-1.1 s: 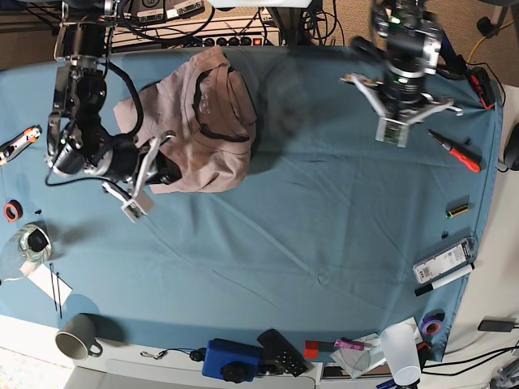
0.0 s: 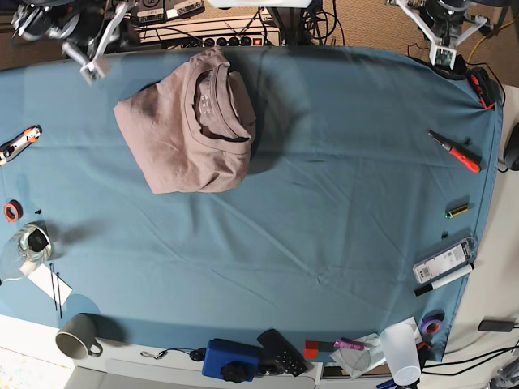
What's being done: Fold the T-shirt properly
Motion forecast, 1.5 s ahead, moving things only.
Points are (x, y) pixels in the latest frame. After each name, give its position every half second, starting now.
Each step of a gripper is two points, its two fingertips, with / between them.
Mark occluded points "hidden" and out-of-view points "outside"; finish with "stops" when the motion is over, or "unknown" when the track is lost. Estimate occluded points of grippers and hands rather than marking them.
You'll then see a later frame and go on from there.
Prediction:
robot's left gripper: (429, 42)/(428, 42) outside outside (385, 1)/(384, 1)
robot's right gripper: (136, 36)/(136, 36) outside outside (159, 1)/(159, 1)

